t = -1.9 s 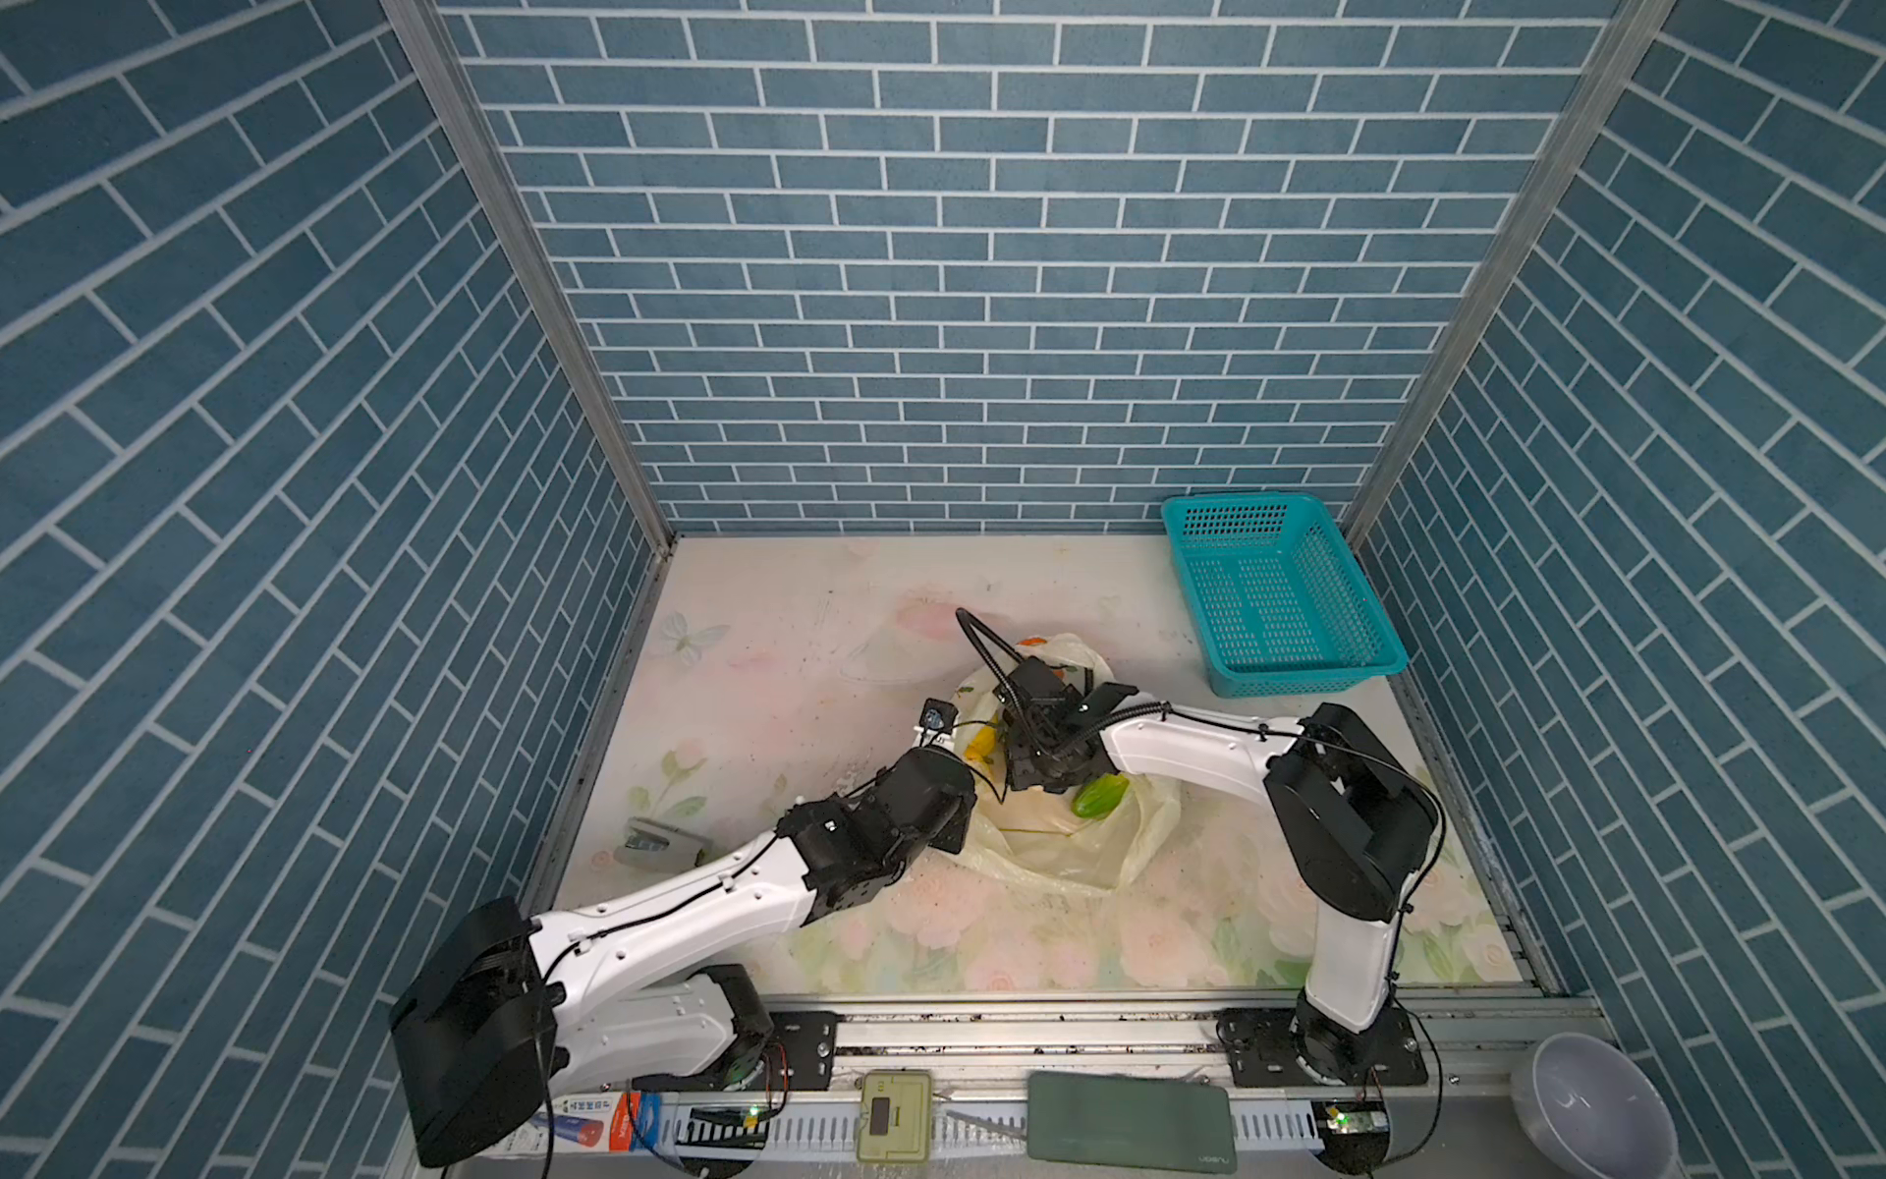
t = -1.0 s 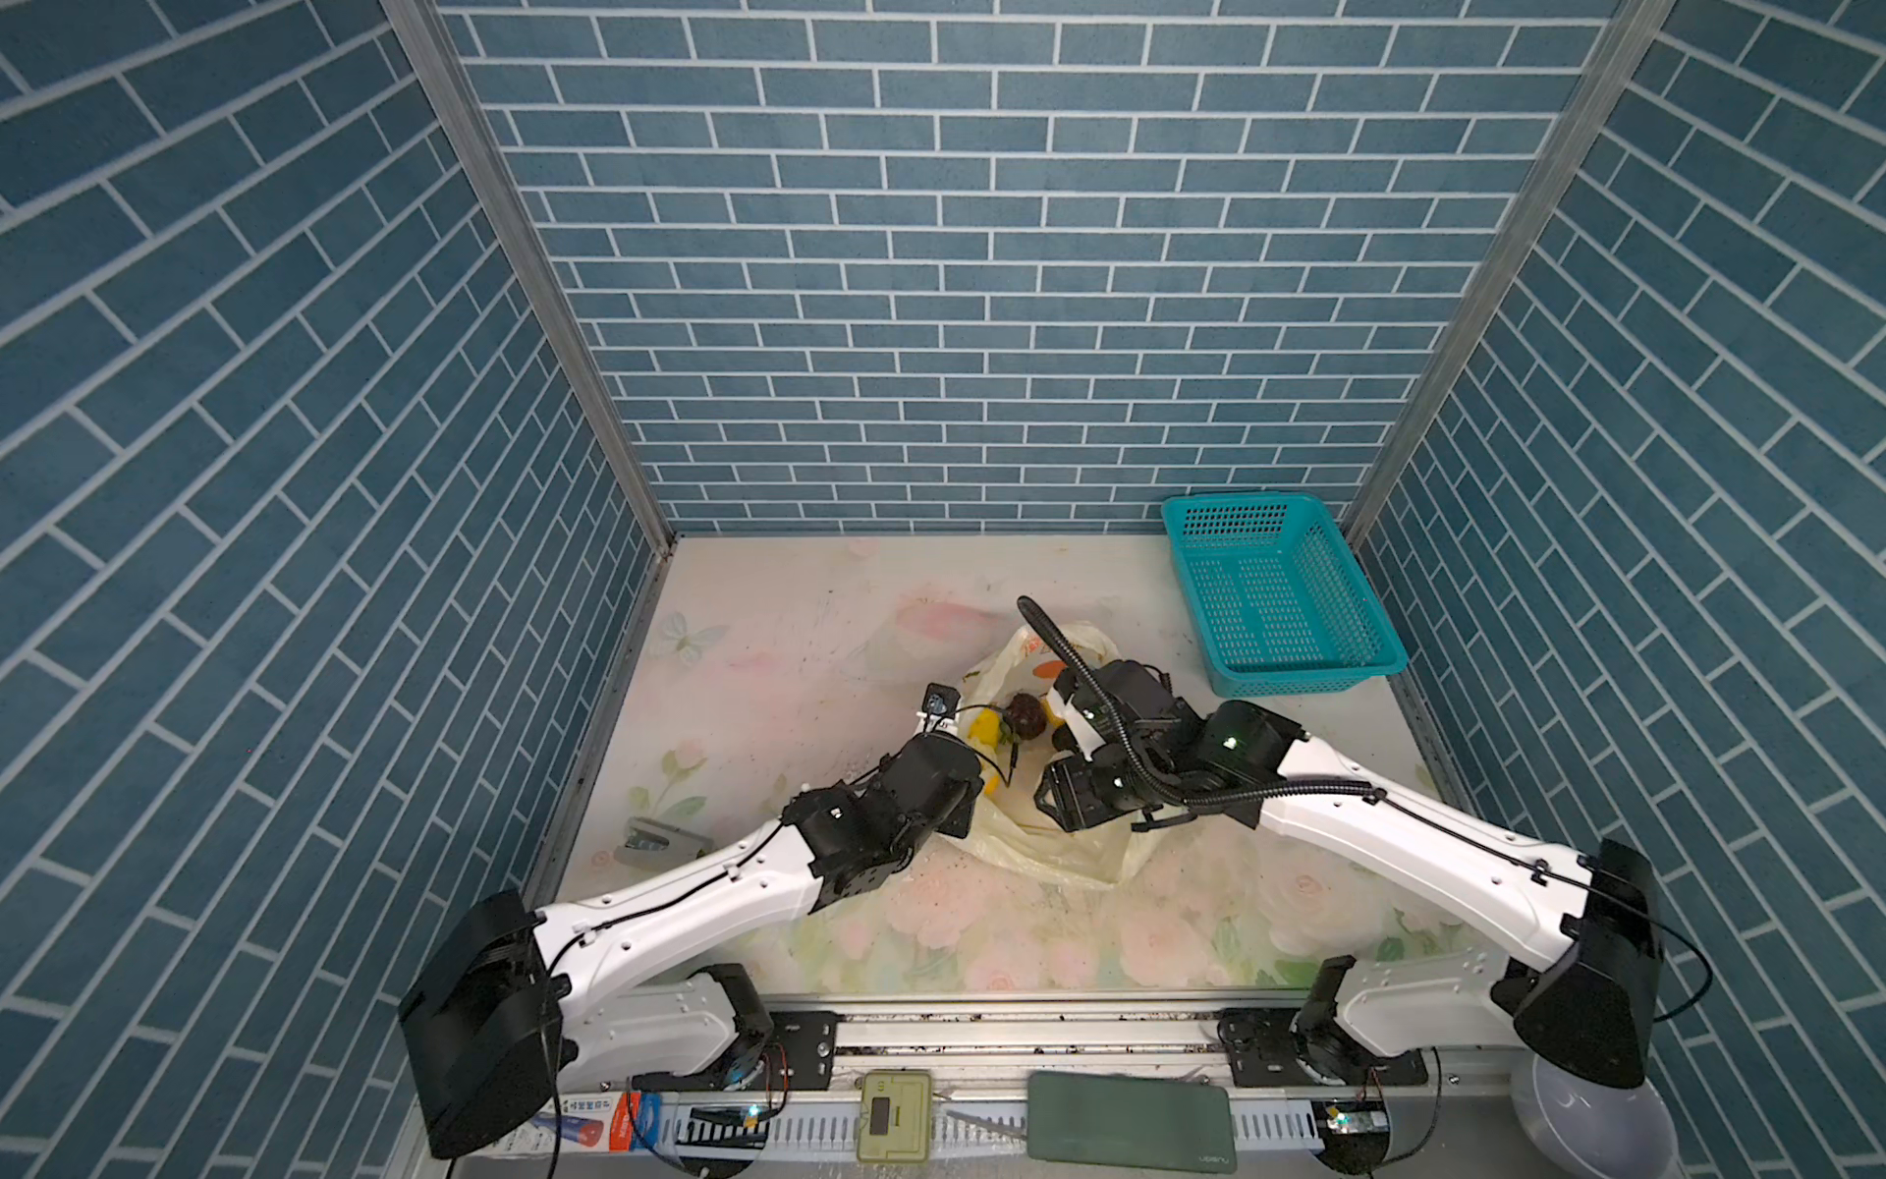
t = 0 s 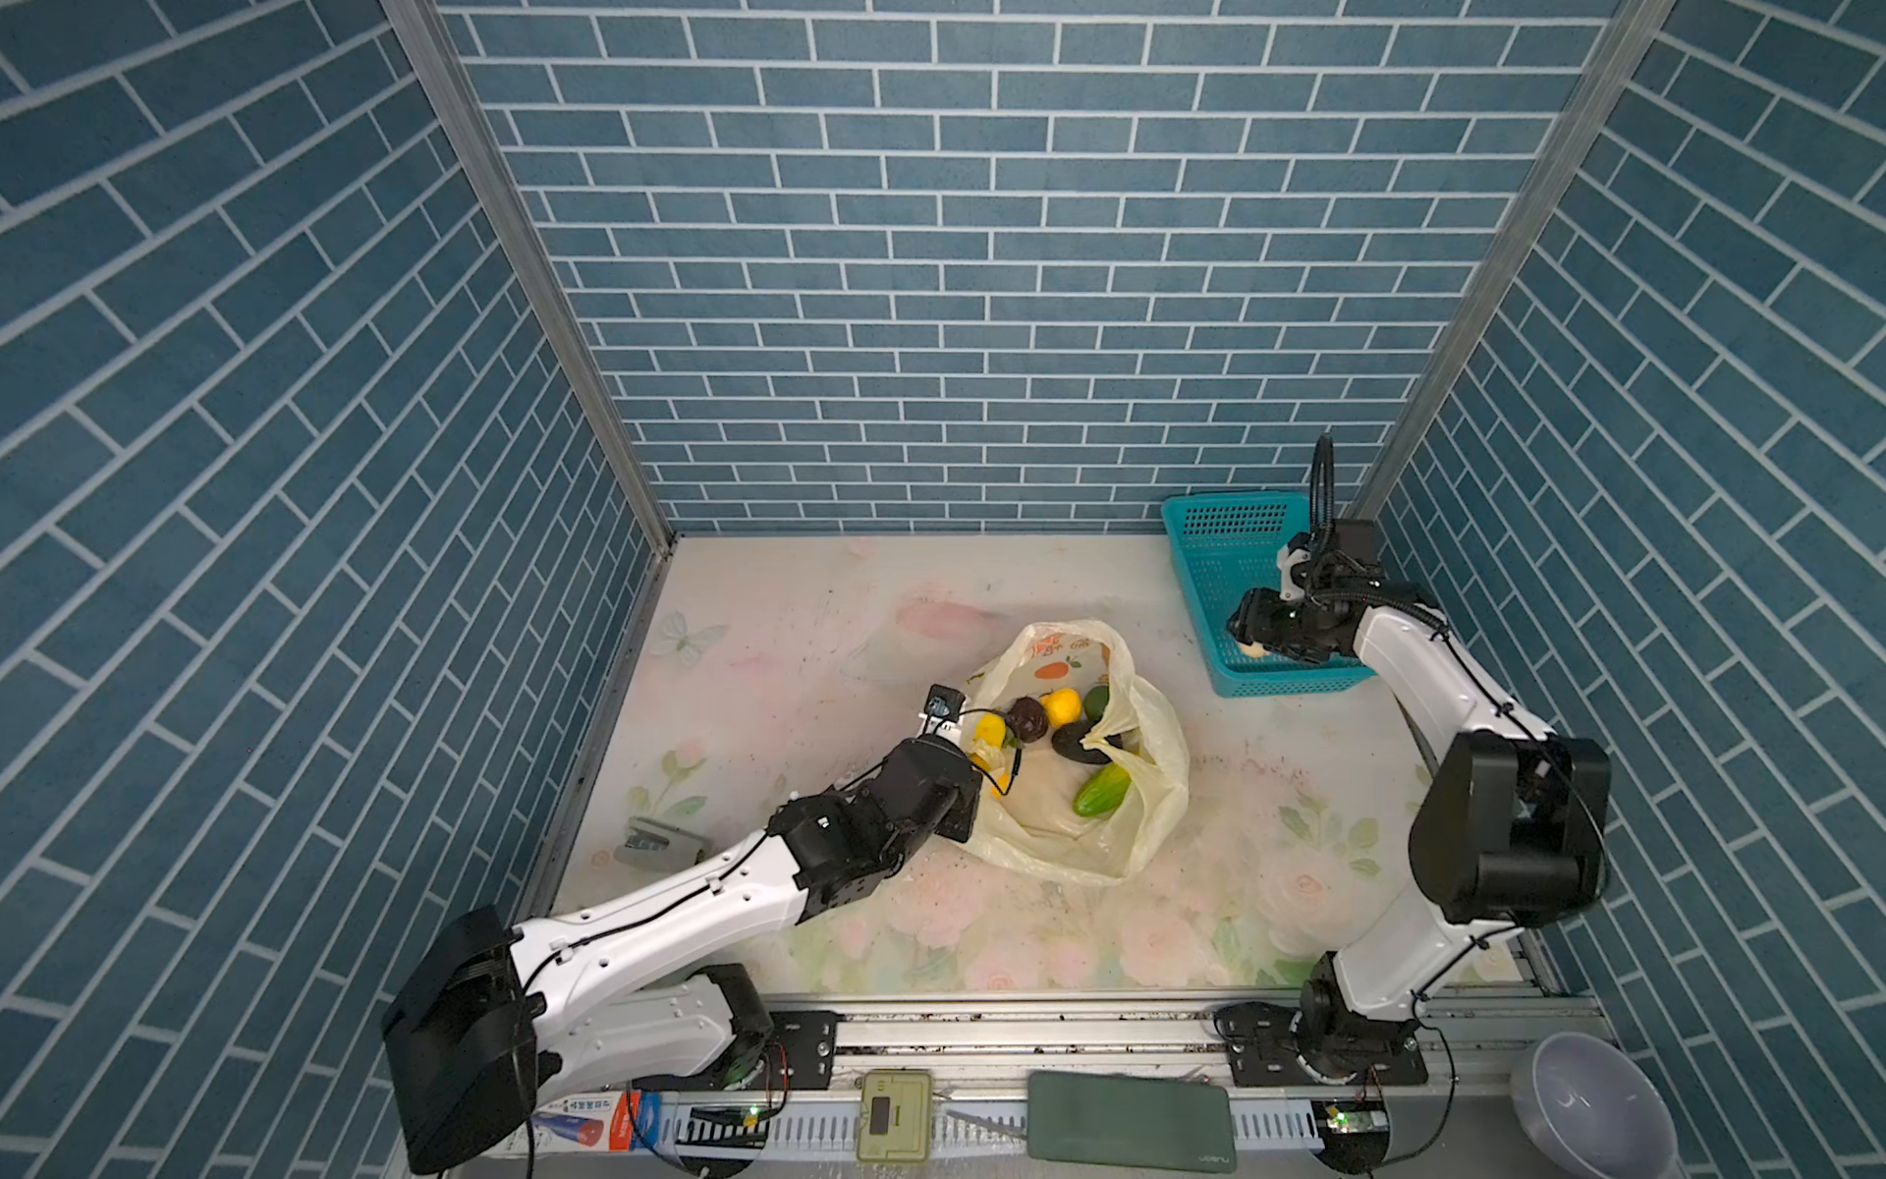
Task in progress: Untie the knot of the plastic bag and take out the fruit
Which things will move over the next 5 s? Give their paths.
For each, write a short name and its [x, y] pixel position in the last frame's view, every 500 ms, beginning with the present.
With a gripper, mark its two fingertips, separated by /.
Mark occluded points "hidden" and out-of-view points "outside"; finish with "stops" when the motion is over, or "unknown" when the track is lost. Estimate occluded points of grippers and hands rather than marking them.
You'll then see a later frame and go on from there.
round orange fruit: [996, 781] [1014, 805] [1026, 811] [1030, 818] [1037, 828] [1039, 829] [1052, 834] [1052, 831] [1061, 790] [1124, 699] [1238, 614]
robot's left gripper: [961, 765]/[963, 766] [961, 786]/[963, 787] [954, 796]/[956, 797] [950, 794]/[952, 794] [954, 810]/[956, 811] [962, 823]/[964, 824] [952, 826]/[954, 827] [950, 831]/[951, 831] [957, 823]/[959, 823] stops
robot's right gripper: [1228, 625]/[1267, 638] [1236, 625]/[1287, 639] [1215, 599]/[1271, 610] [1089, 721]/[1142, 713] [1040, 794]/[1088, 776] [1025, 810]/[1071, 791] [1017, 830]/[1062, 809] [1021, 830]/[1054, 814] [1039, 810]/[1072, 793] [1104, 680]/[1142, 672] [1234, 603]/[1272, 614]

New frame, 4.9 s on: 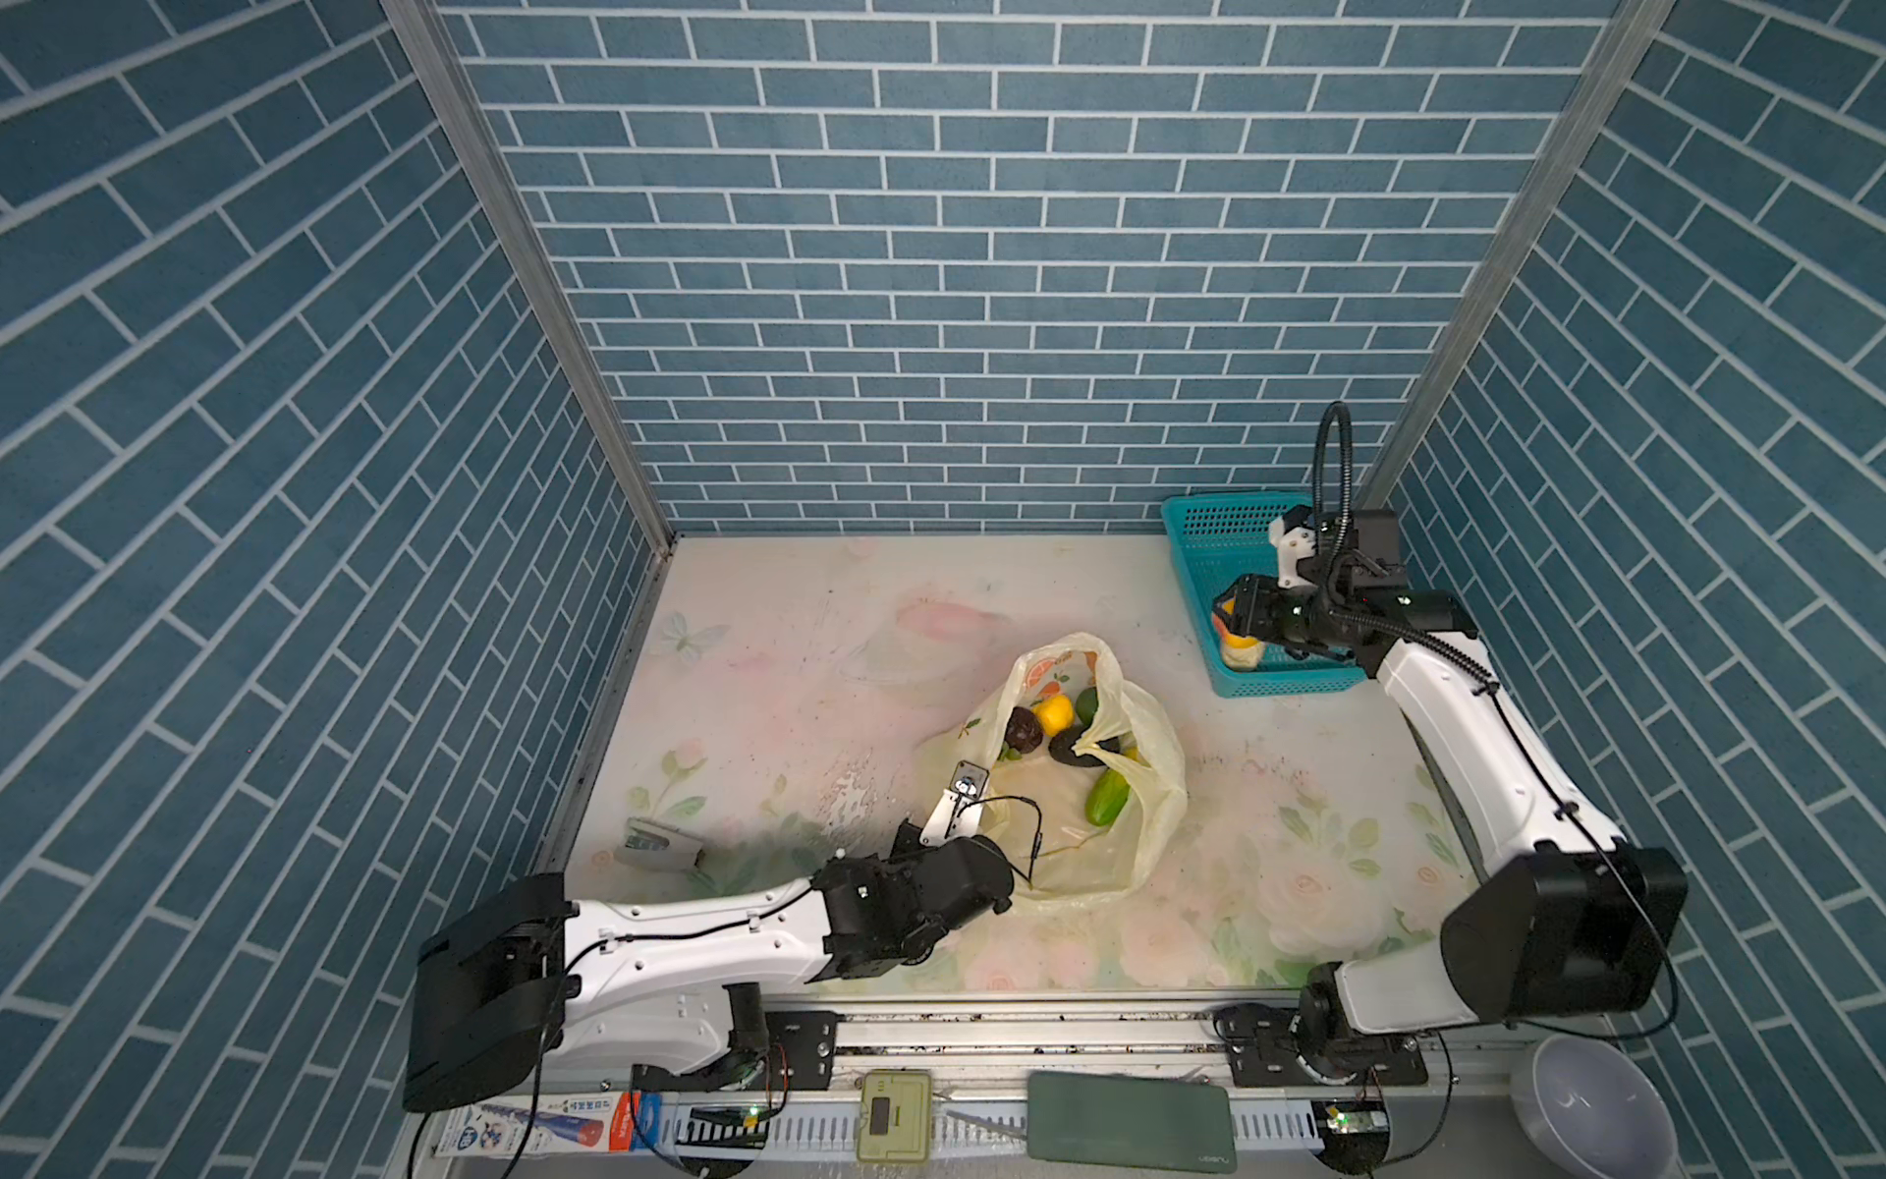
round orange fruit: [1232, 613] [1282, 623] [1300, 624] [1287, 607] [1281, 574] stops
robot's left gripper: [964, 821]/[966, 822] [964, 819]/[966, 820] [966, 819]/[968, 820] [964, 820]/[967, 821] [967, 818]/[970, 819] [976, 818]/[979, 819] [982, 820]/[985, 821] [992, 830]/[994, 831] [1014, 846]/[1016, 847] stops
robot's right gripper: [1217, 606]/[1255, 614] [1286, 596]/[1322, 611] [1292, 611]/[1336, 628] [1296, 601]/[1346, 620] [1222, 620]/[1274, 633] [1093, 747]/[1139, 740] [1041, 795]/[1080, 785] [1068, 774]/[1117, 768] [1099, 755]/[1150, 760] [1096, 756]/[1147, 763] [1093, 769]/[1144, 776]

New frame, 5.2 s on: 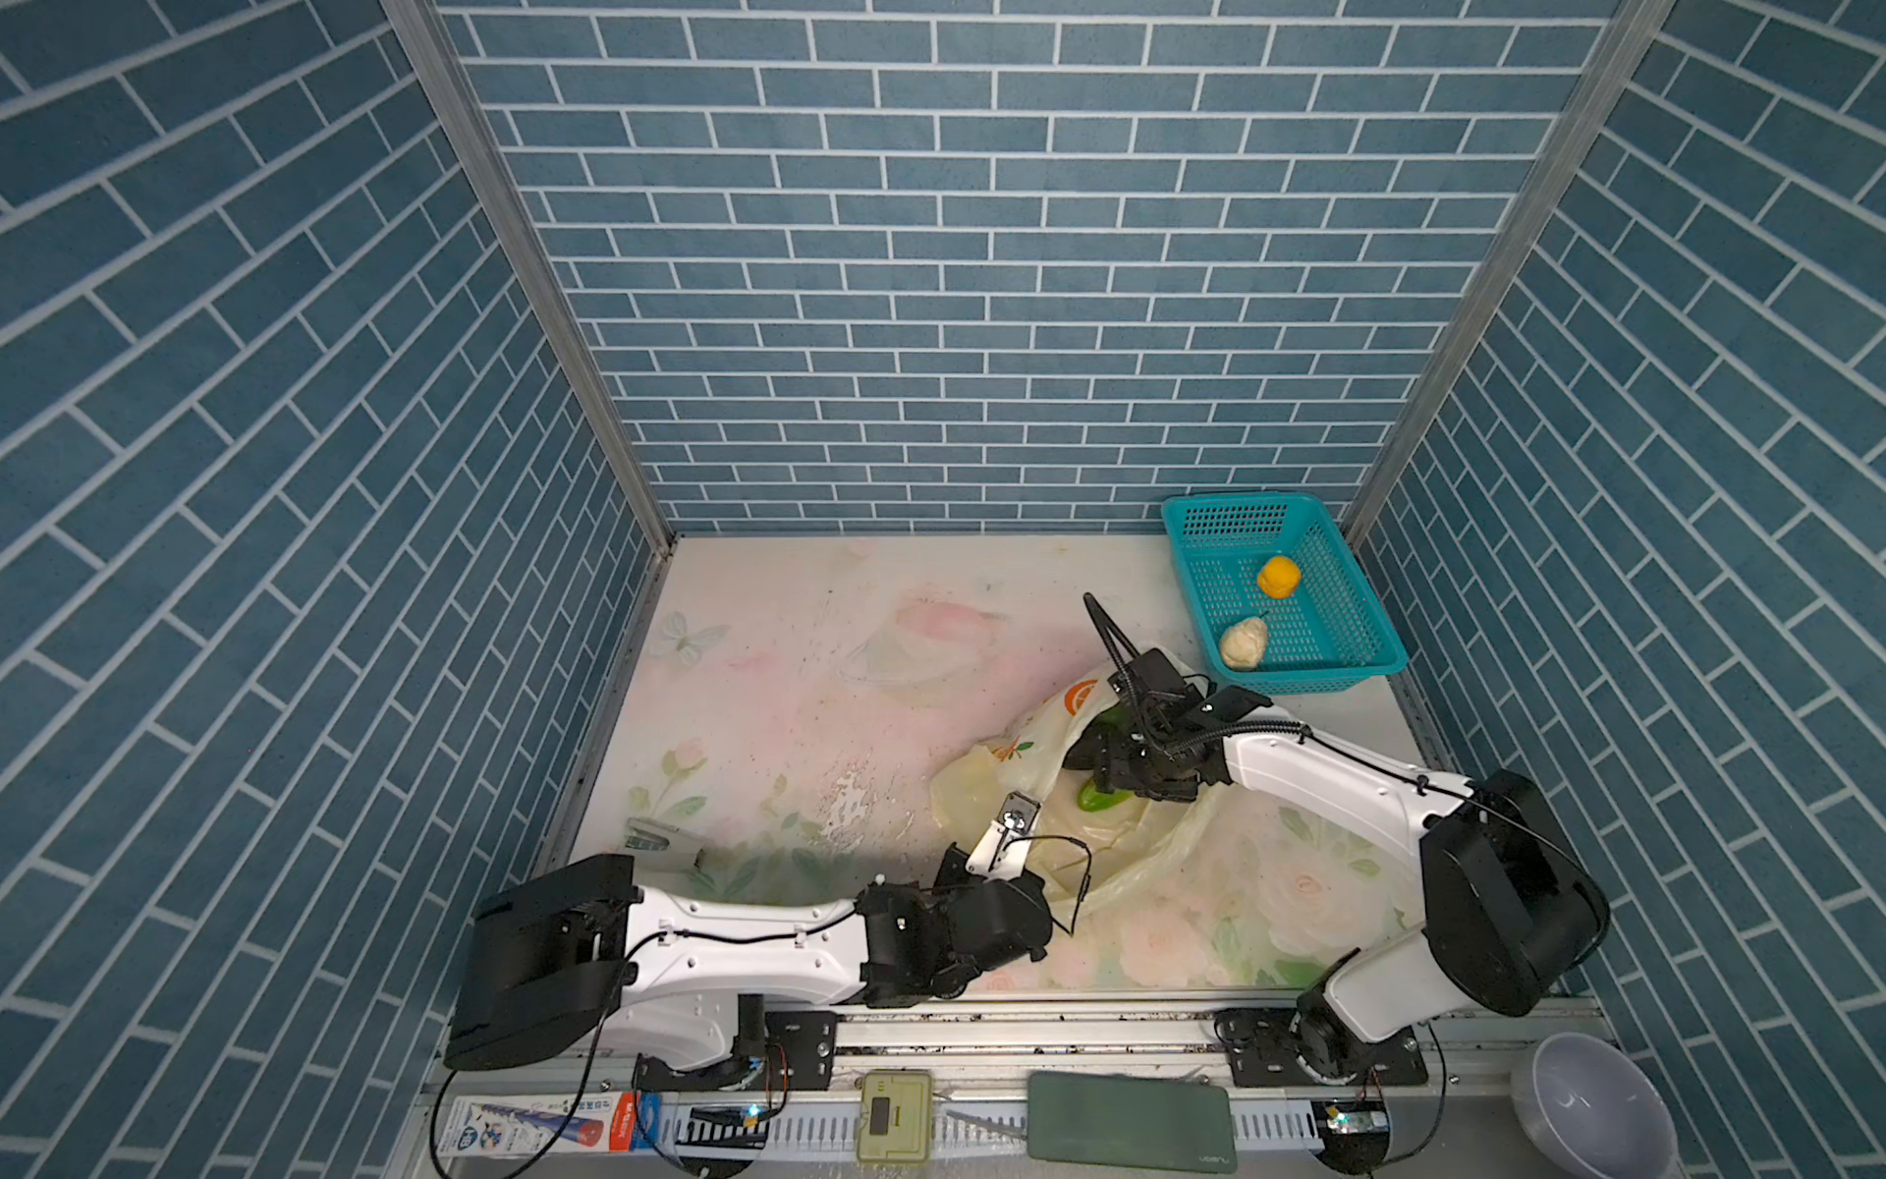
green and yellow mango: [1105, 787] [1108, 791] [1107, 790] [1119, 766] [1161, 711] [1254, 647] [1300, 619] [1305, 624] [1297, 628] [1287, 632] [1282, 634]
robot's right gripper: [1098, 777]/[1149, 783] [1087, 785]/[1136, 793] [1093, 771]/[1122, 776] [1093, 788]/[1122, 789] [1141, 713]/[1169, 717] [1246, 634]/[1272, 648] [1292, 607]/[1315, 623] [1296, 596]/[1335, 624] [1284, 582]/[1327, 608] [1165, 690]/[1213, 699] [1088, 775]/[1130, 777]

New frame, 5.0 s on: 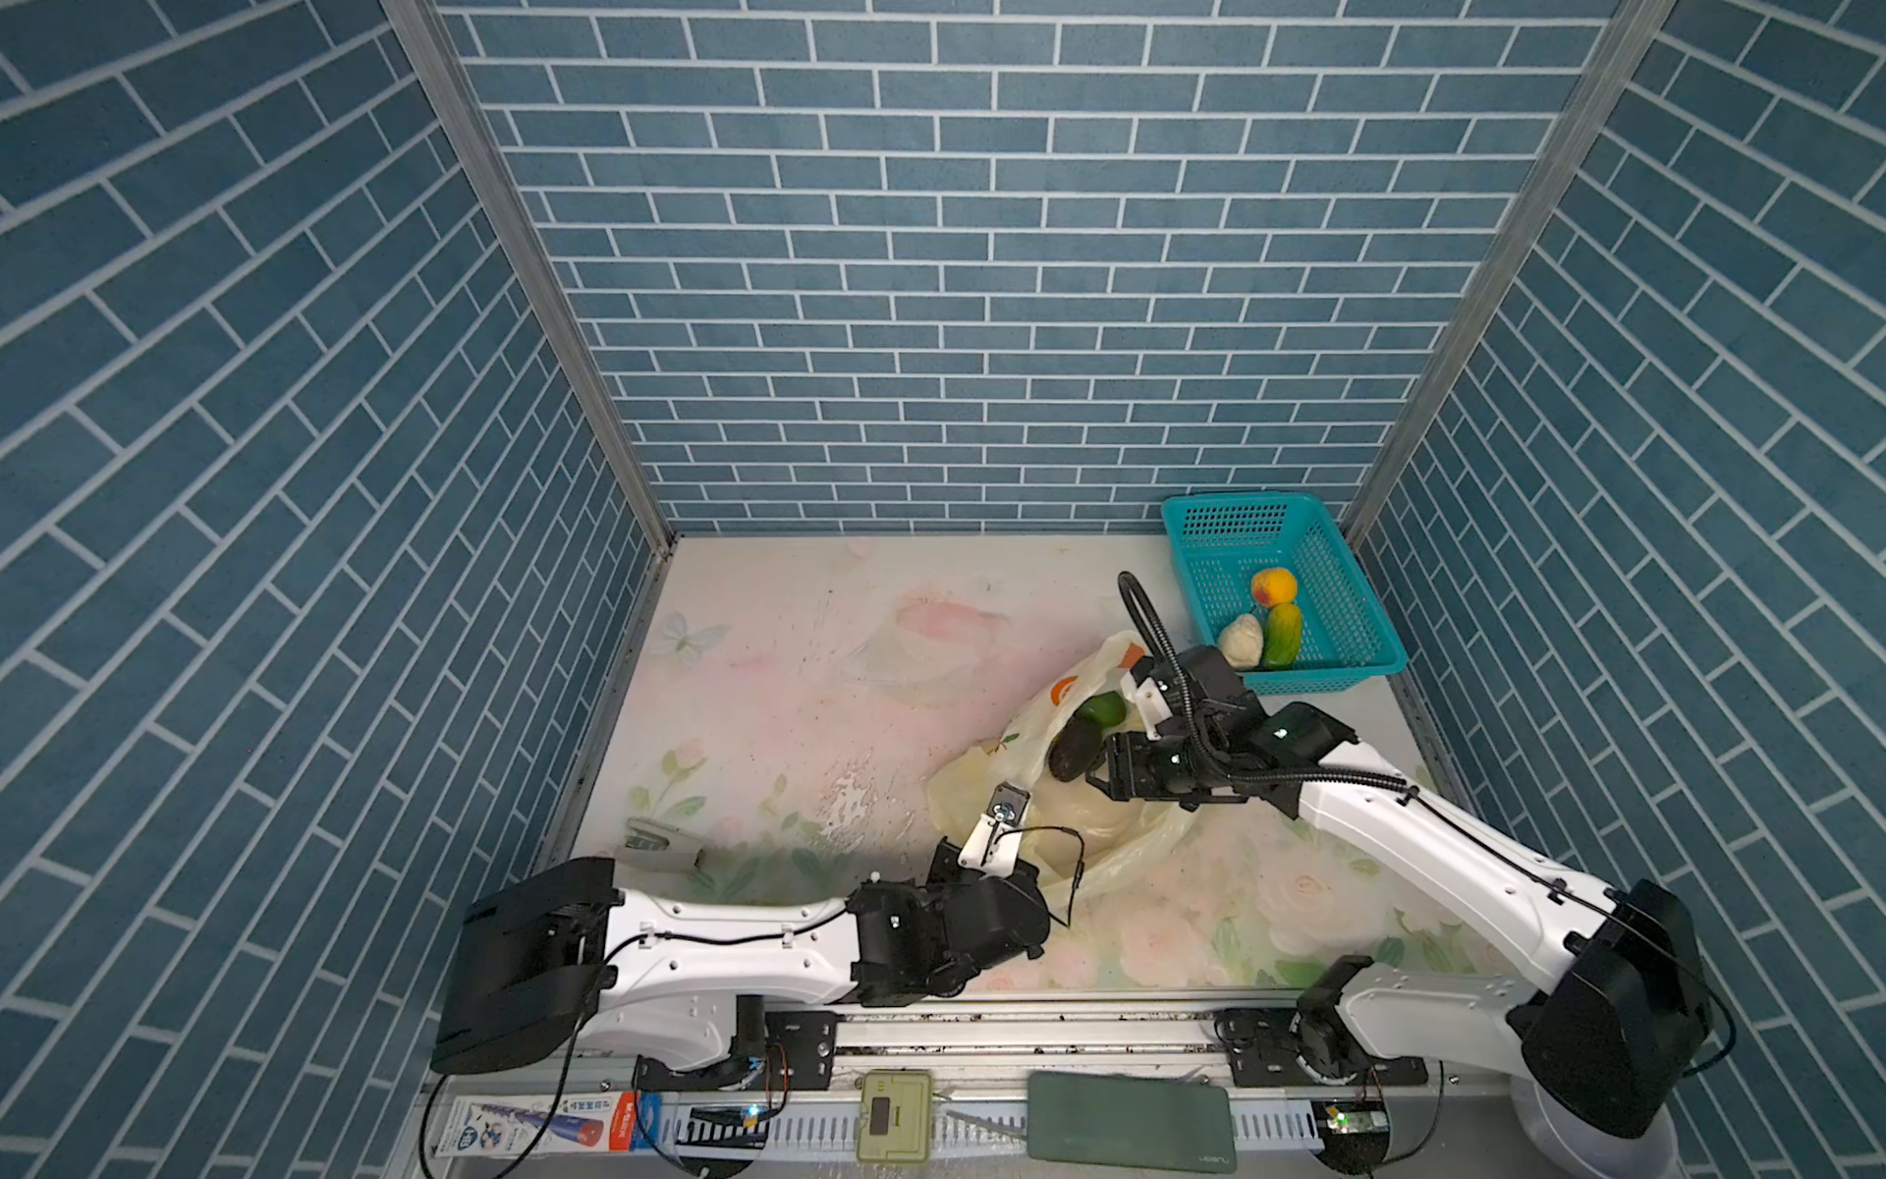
dark oval avocado: [1076, 749] [1073, 749] [1073, 752] [1076, 752] [1081, 753] [1111, 773] [1167, 689] [1253, 618] [1265, 579] [1245, 588] [1228, 604]
robot's right gripper: [1088, 775]/[1130, 777] [1066, 793]/[1104, 795] [1055, 764]/[1098, 775] [1053, 747]/[1086, 757] [1059, 749]/[1093, 757] [1086, 786]/[1122, 791] [1148, 694]/[1183, 703] [1234, 615]/[1268, 633] [1243, 572]/[1272, 590] stops

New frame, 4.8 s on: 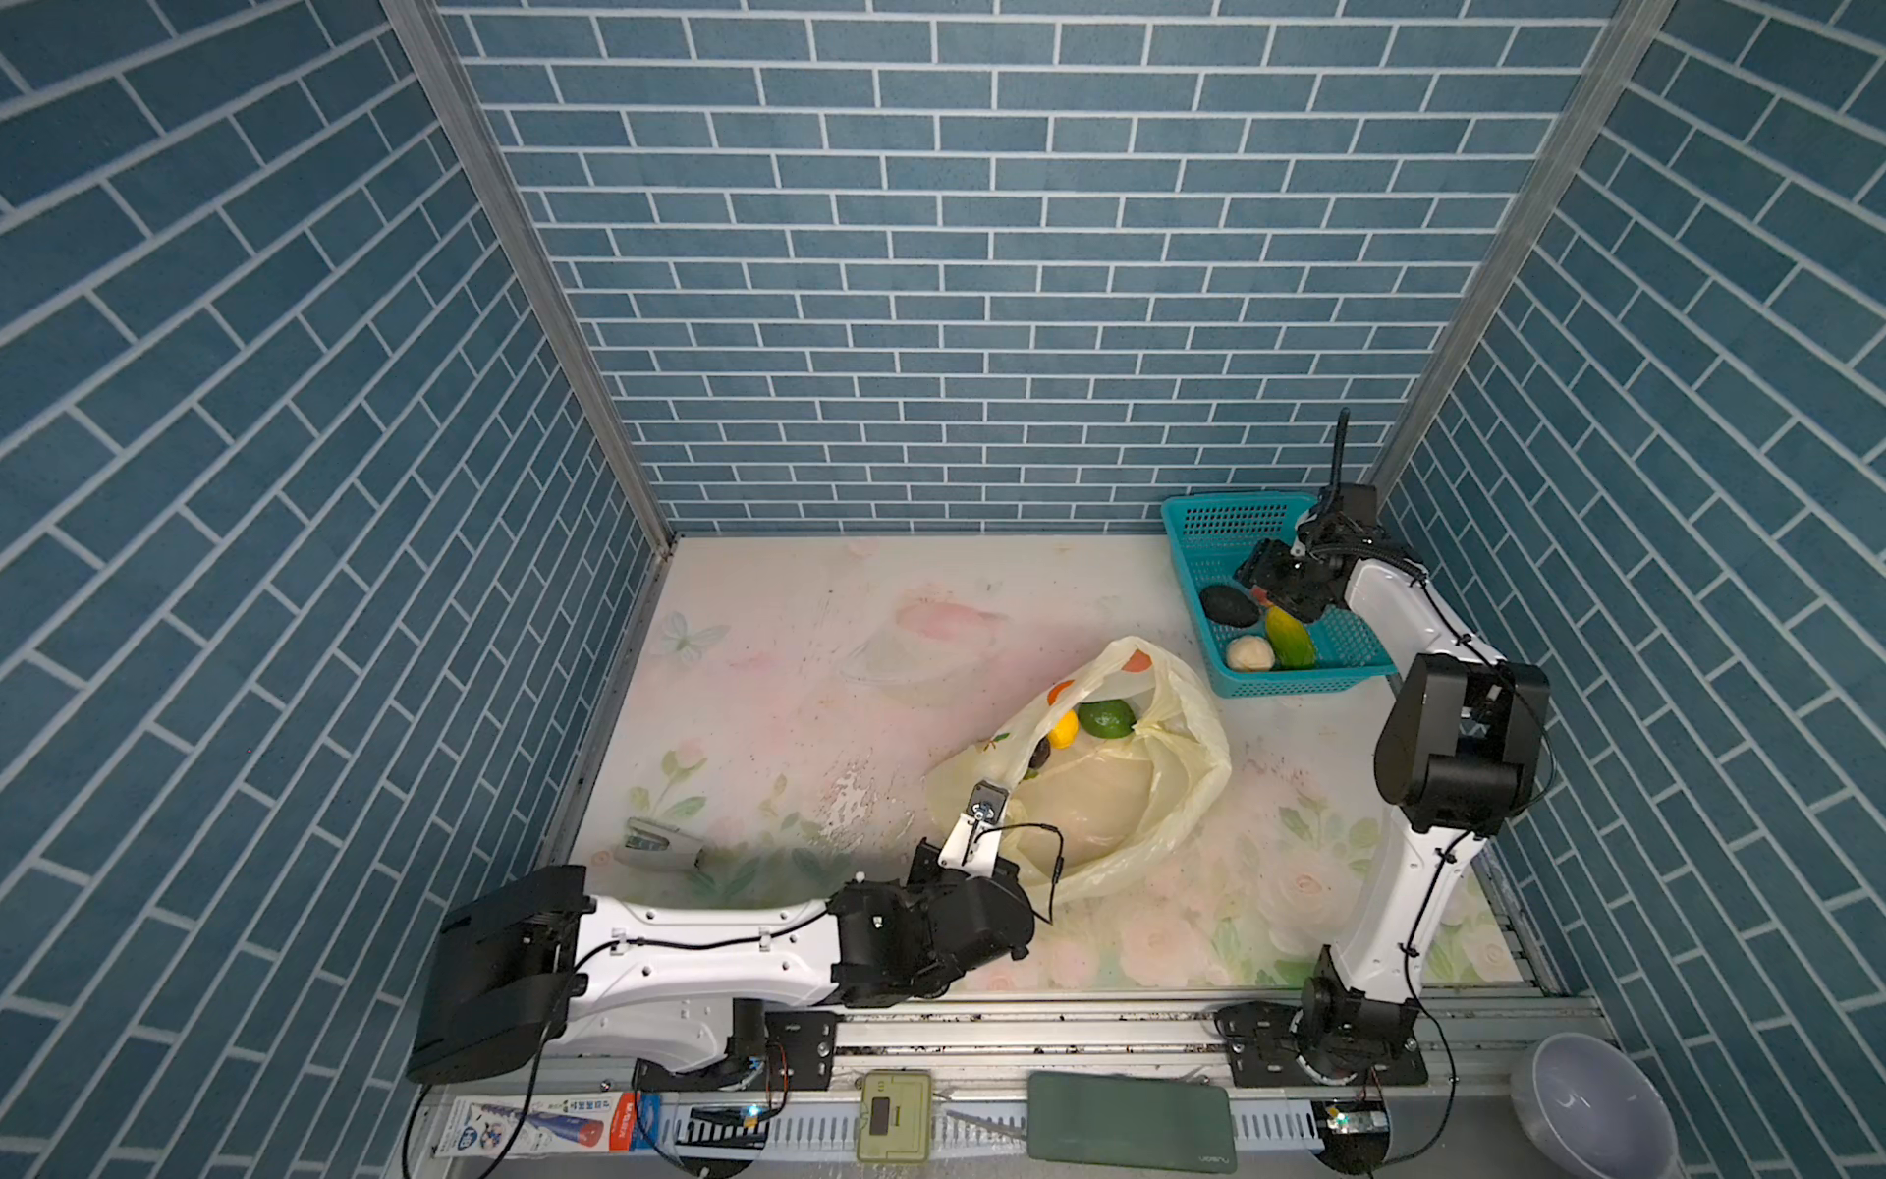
round dark purple fruit: [1034, 752] [1034, 752] [1032, 754] [1029, 755] [1025, 751] [1024, 750] [1028, 756] [1026, 755] [1028, 750] [1047, 777] [1111, 747]
robot's right gripper: [1234, 573]/[1271, 596] [1226, 592]/[1267, 613] [1120, 719]/[1163, 722] [1079, 813]/[1119, 801] [1075, 867]/[1112, 848] [1013, 805]/[1055, 795] [1003, 754]/[1047, 763] [997, 736]/[1033, 747] [1002, 739]/[1038, 747] [1025, 774]/[1064, 776] [1071, 770]/[1111, 770]

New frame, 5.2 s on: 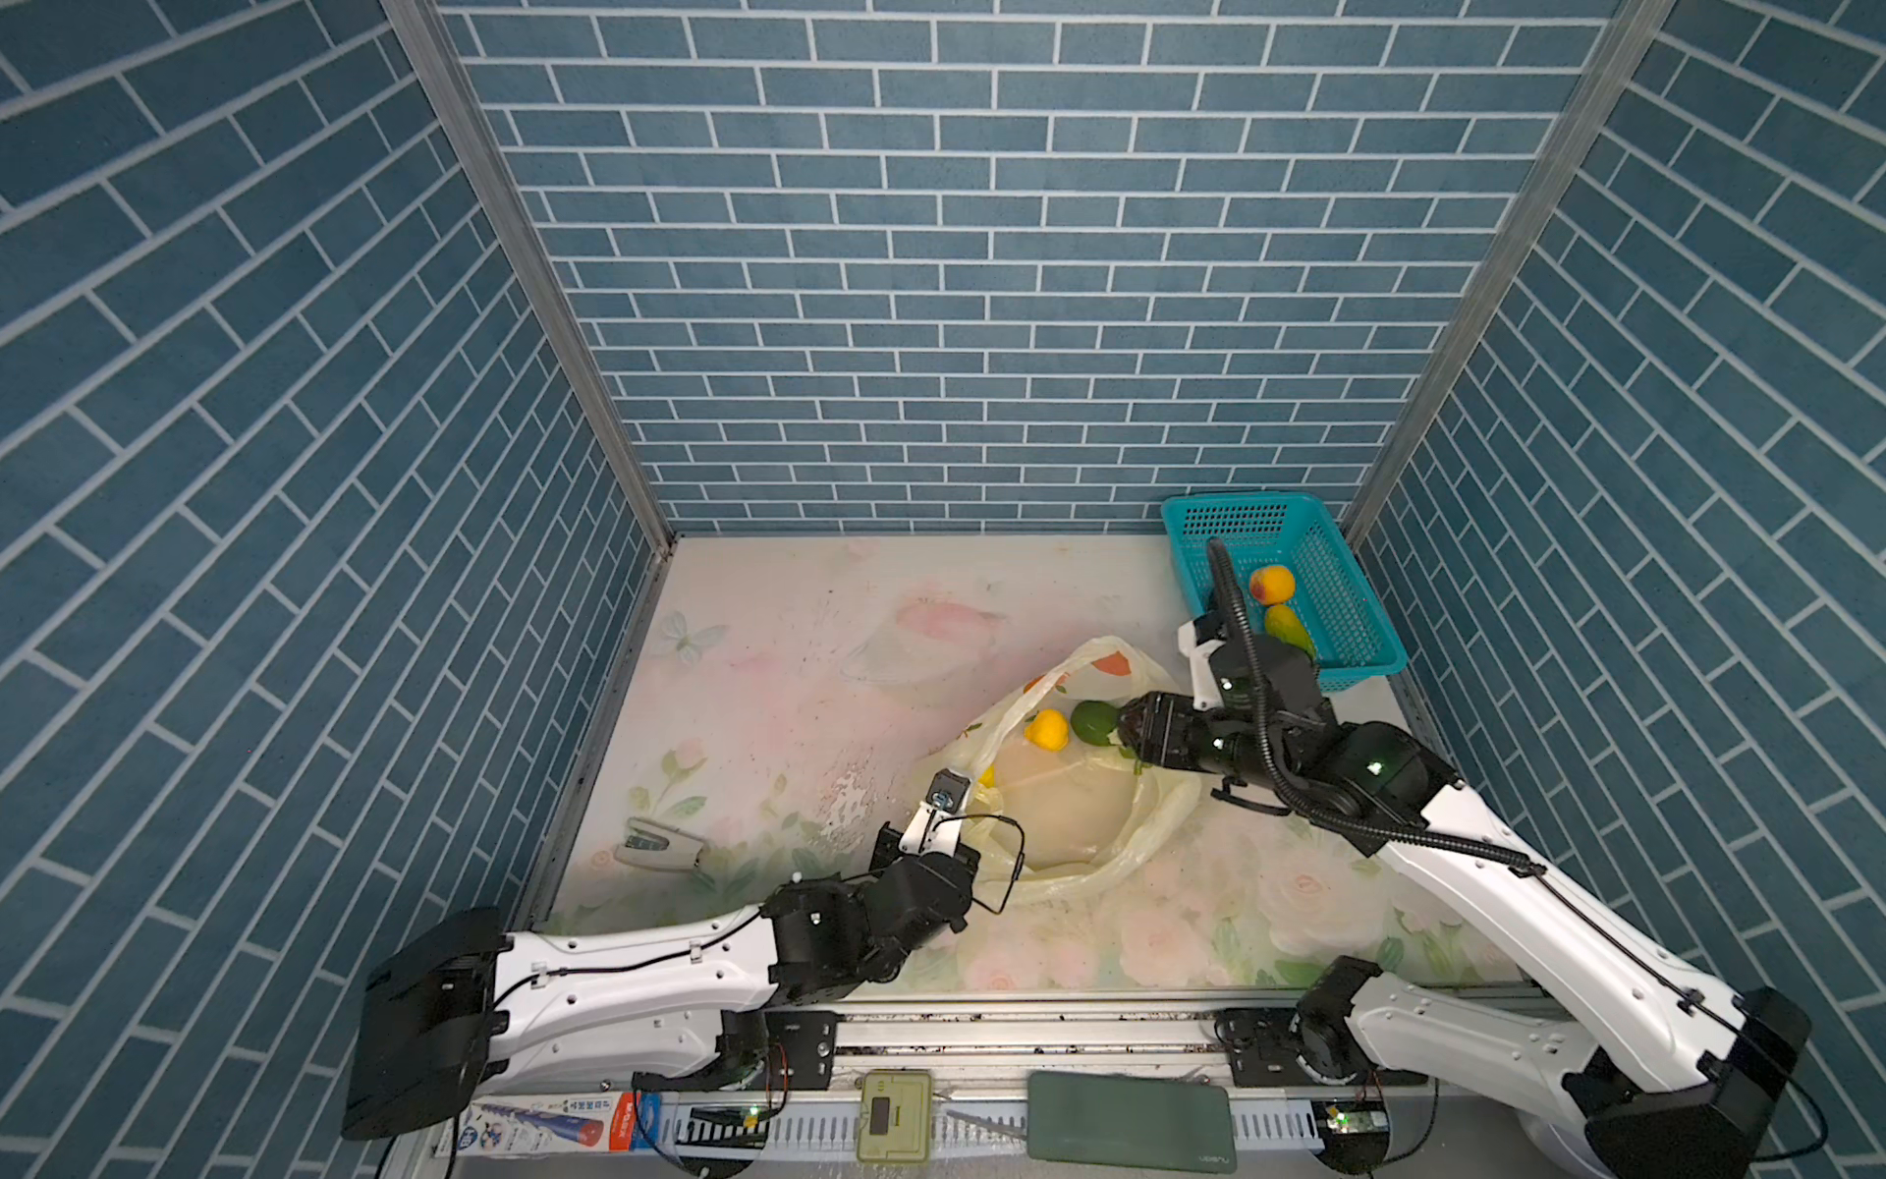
round dark purple fruit: [1140, 728] [1246, 648] [1294, 601] [1278, 599] [1264, 613] stops
robot's right gripper: [1120, 716]/[1160, 722] [1229, 638]/[1267, 656] [1275, 594]/[1307, 616] [1268, 580]/[1307, 606] [1273, 569]/[1313, 596] [1215, 616]/[1259, 638] [1092, 718]/[1136, 720] [1013, 785]/[1052, 778] [978, 787]/[1017, 786] [953, 750]/[994, 754] [921, 752]/[962, 754]

